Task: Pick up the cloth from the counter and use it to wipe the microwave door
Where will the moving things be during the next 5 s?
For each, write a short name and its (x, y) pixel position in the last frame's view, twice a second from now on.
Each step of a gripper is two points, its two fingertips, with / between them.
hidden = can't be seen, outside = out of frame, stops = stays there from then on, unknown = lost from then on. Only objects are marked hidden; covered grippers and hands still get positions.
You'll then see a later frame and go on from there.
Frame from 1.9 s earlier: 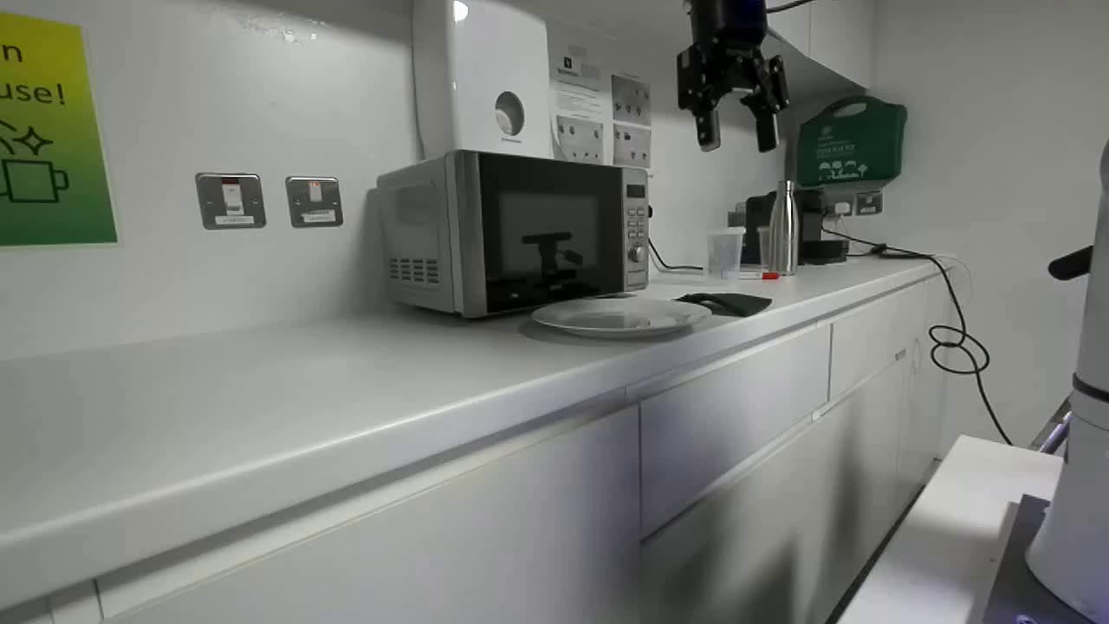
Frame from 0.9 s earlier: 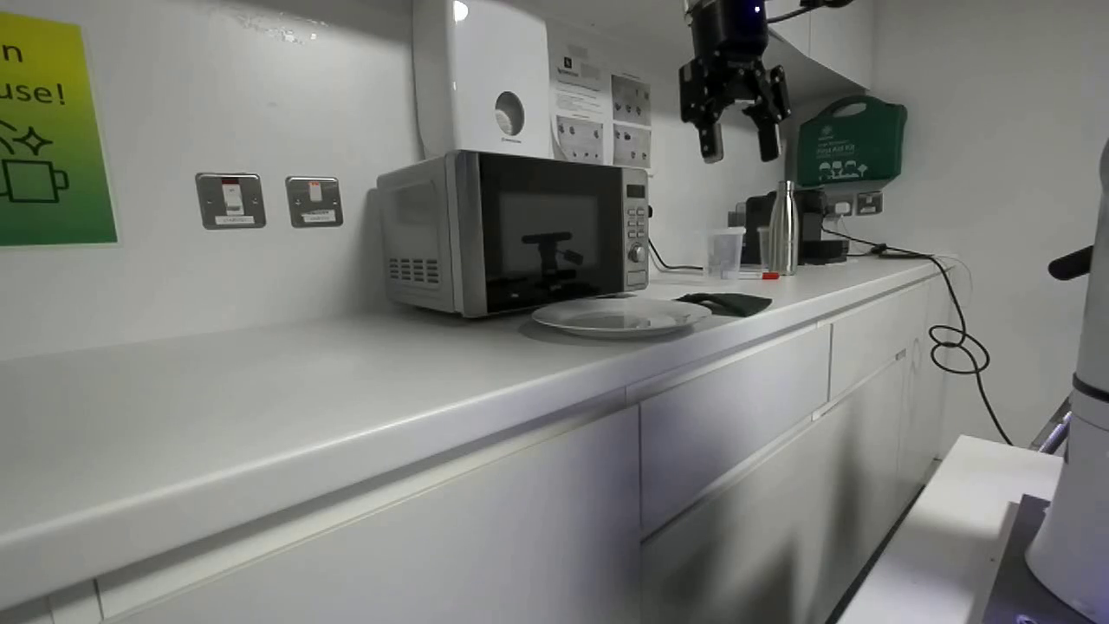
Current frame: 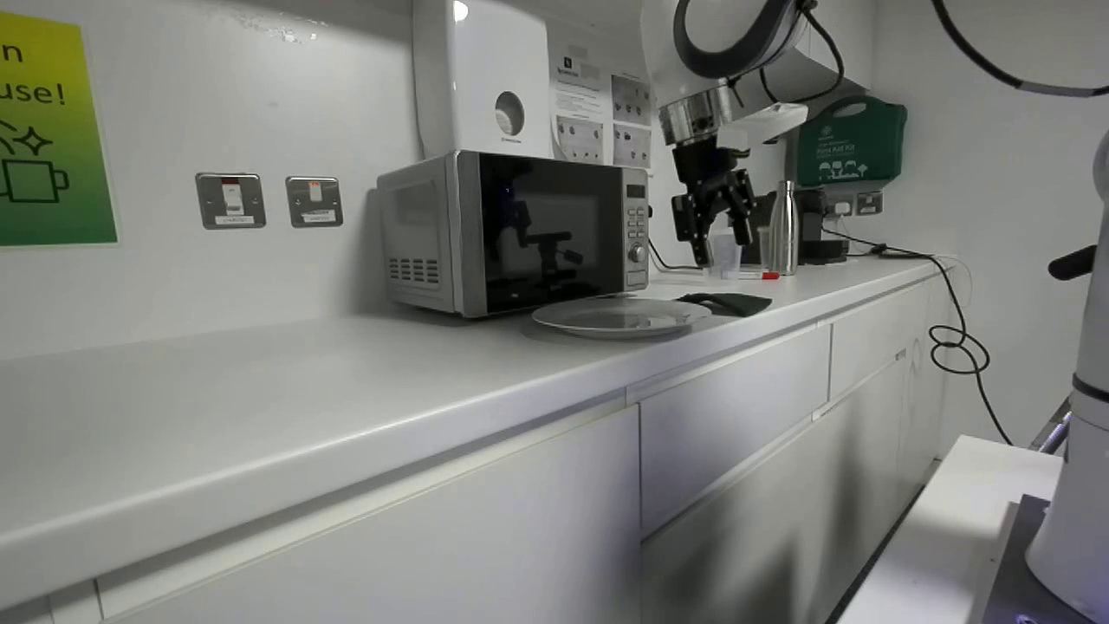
dark green cloth: (726, 303) (726, 303) (726, 303) (726, 303) (726, 303) (725, 303) (724, 302) (723, 302) (715, 298) (708, 293) (672, 276)
gripper: (742, 245)/(706, 266) (741, 257)/(713, 283) (749, 263)/(724, 292) (739, 272)/(714, 301) (734, 271)/(712, 302) (732, 267)/(713, 301) (732, 269)/(715, 305) (732, 285)/(722, 307) (732, 296)/(731, 298) (724, 299)/(723, 300) (687, 276)/(686, 276)

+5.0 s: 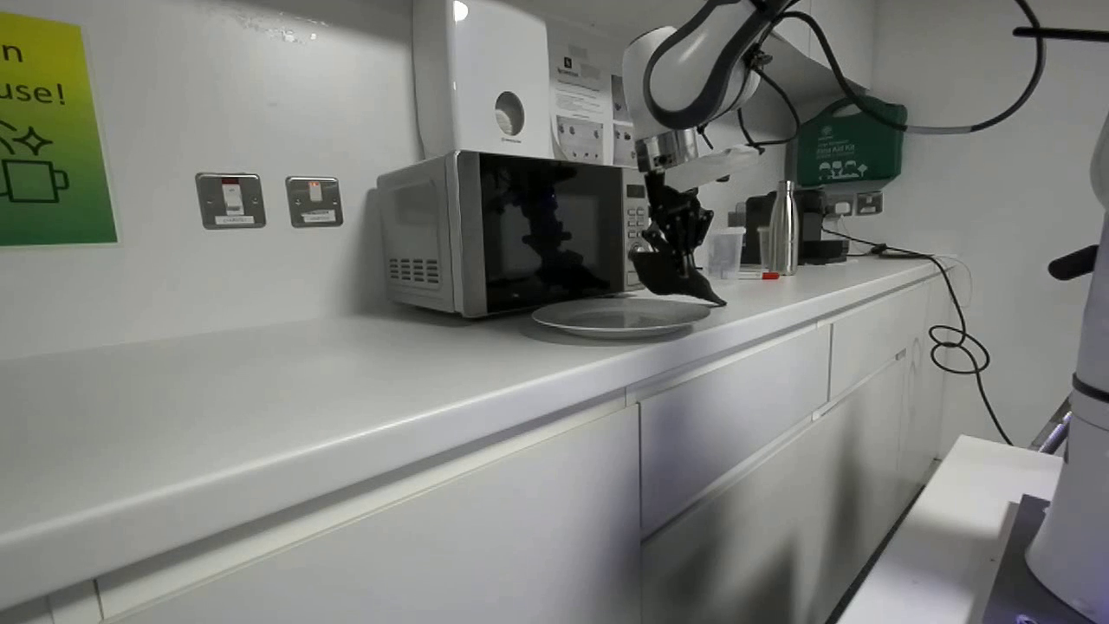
dark green cloth: (672, 276) (642, 259) (632, 248) (624, 237) (617, 227) (608, 212) (594, 195) (564, 177) (529, 175) (511, 194) (522, 203)
gripper: (687, 276)/(686, 276) (654, 257)/(652, 257) (619, 237)/(617, 236) (620, 224)/(618, 223) (619, 216)/(617, 215) (597, 199)/(596, 199) (588, 184)/(586, 184) (553, 157)/(551, 156) (512, 152)/(510, 151) (495, 180)/(493, 179) (510, 193)/(508, 192)

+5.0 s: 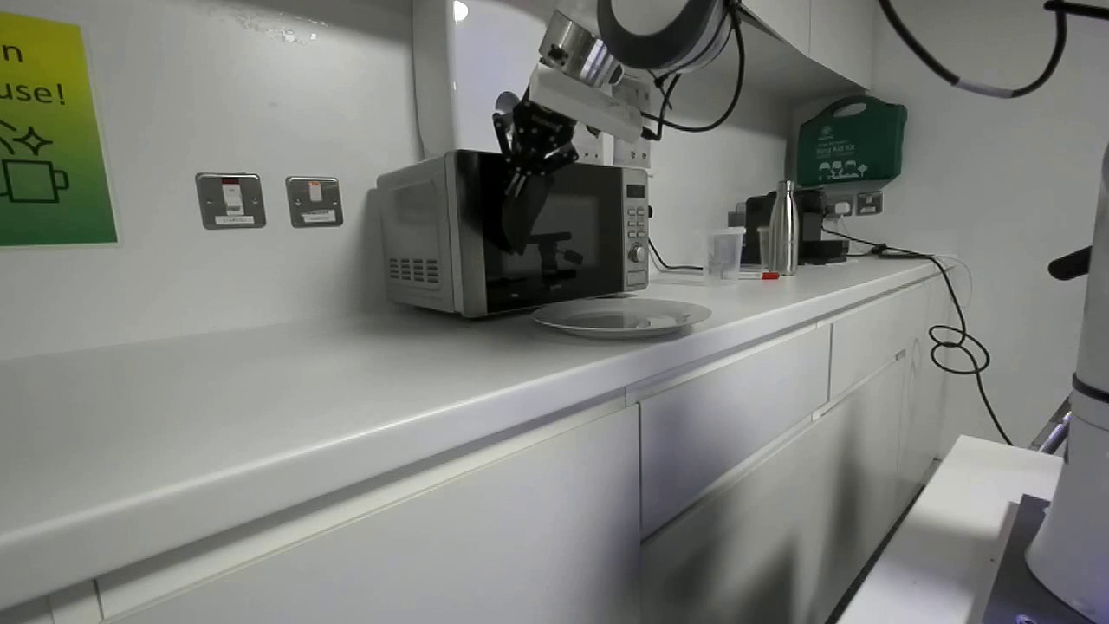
dark green cloth: (522, 203) (532, 194) (522, 183) (502, 185) (497, 185) (521, 194) (546, 203) (575, 210) (618, 210) (615, 208) (570, 202)
gripper: (510, 193)/(508, 192) (522, 181)/(520, 180) (514, 165)/(512, 164) (494, 169)/(491, 168) (485, 168)/(483, 167) (503, 182)/(502, 181) (529, 201)/(527, 201) (574, 208)/(572, 208) (608, 203)/(606, 203) (605, 201)/(603, 200) (569, 199)/(568, 198)

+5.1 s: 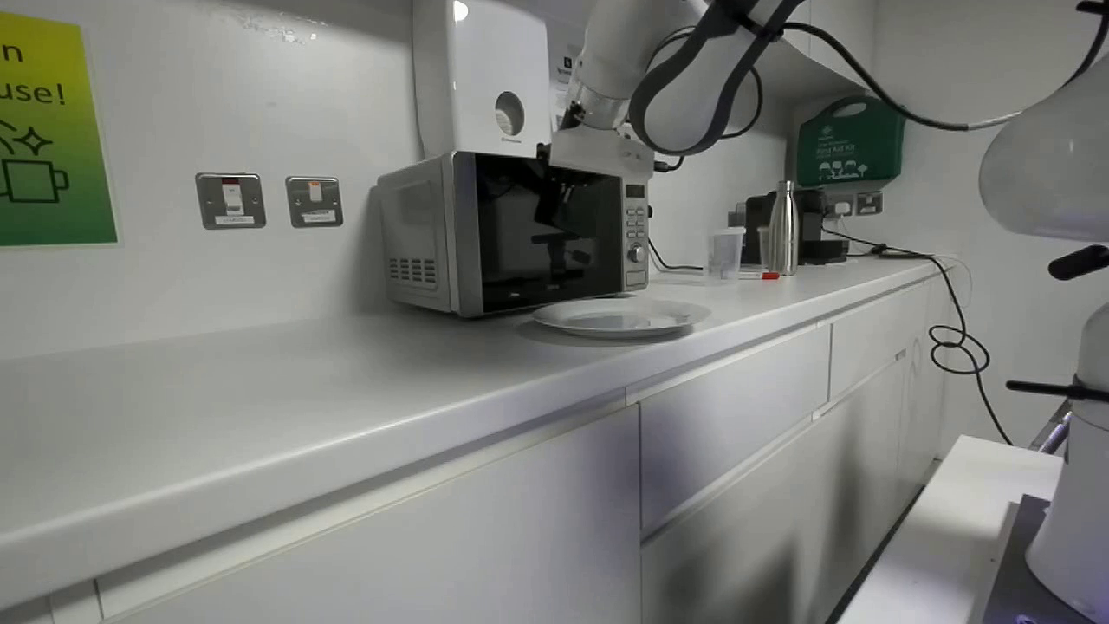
dark green cloth: (563, 201) (526, 183) (511, 165) (511, 165) (519, 194) (530, 239) (540, 256) (545, 247) (559, 238) (584, 230) (609, 222)
gripper: (560, 197)/(559, 197) (506, 168)/(504, 168) (492, 144)/(490, 143) (492, 148)/(491, 147) (496, 167)/(494, 166) (514, 235)/(512, 234) (530, 245)/(528, 244) (534, 229)/(532, 228) (547, 219)/(545, 218) (571, 214)/(569, 213) (597, 210)/(595, 209)

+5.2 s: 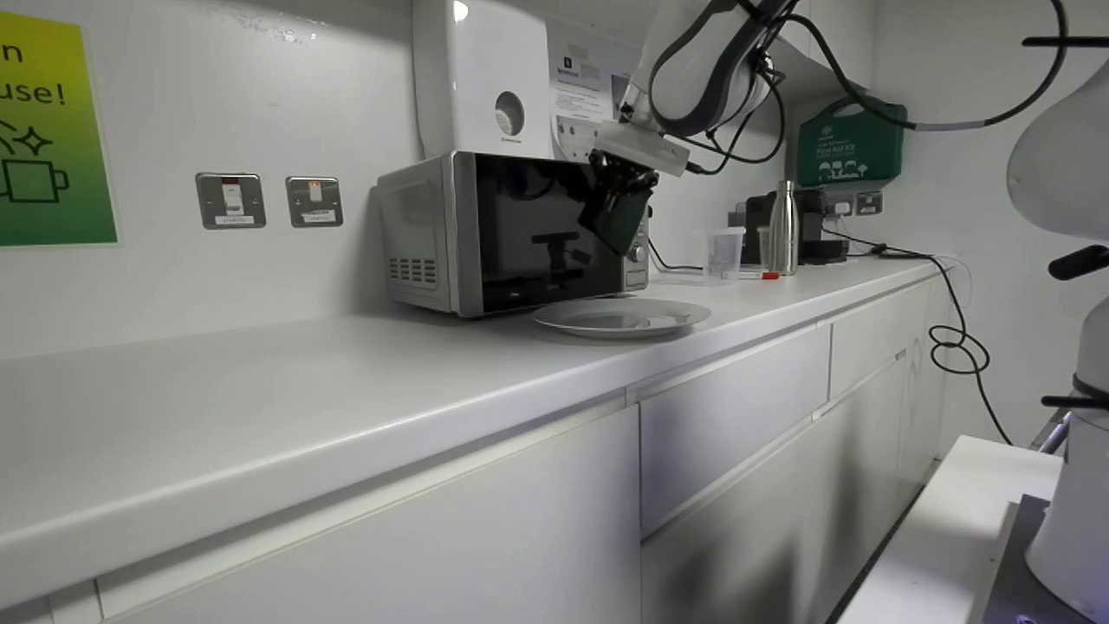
dark green cloth: (619, 218) (594, 217) (571, 211) (548, 182) (517, 173) (510, 189) (567, 223) (645, 230) (709, 255) (732, 273) (730, 283)
gripper: (606, 207)/(604, 207) (599, 207)/(597, 207) (562, 191)/(560, 190) (541, 159)/(539, 158) (501, 150)/(500, 149) (485, 158)/(483, 156) (570, 215)/(568, 214) (658, 227)/(656, 227) (722, 248)/(720, 249) (744, 264)/(741, 265) (751, 264)/(734, 272)

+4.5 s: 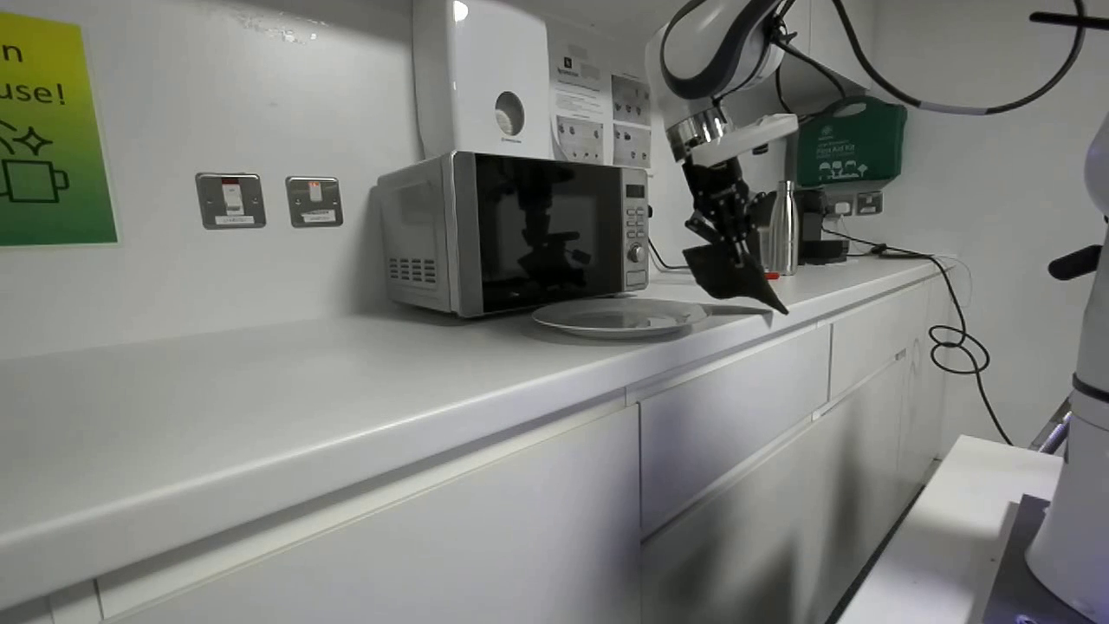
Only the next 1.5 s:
dark green cloth: (733, 274) (730, 284) (752, 346) (777, 413)
gripper: (744, 265)/(742, 266) (752, 264)/(733, 272) (763, 252)/(719, 273) (764, 251)/(716, 273)

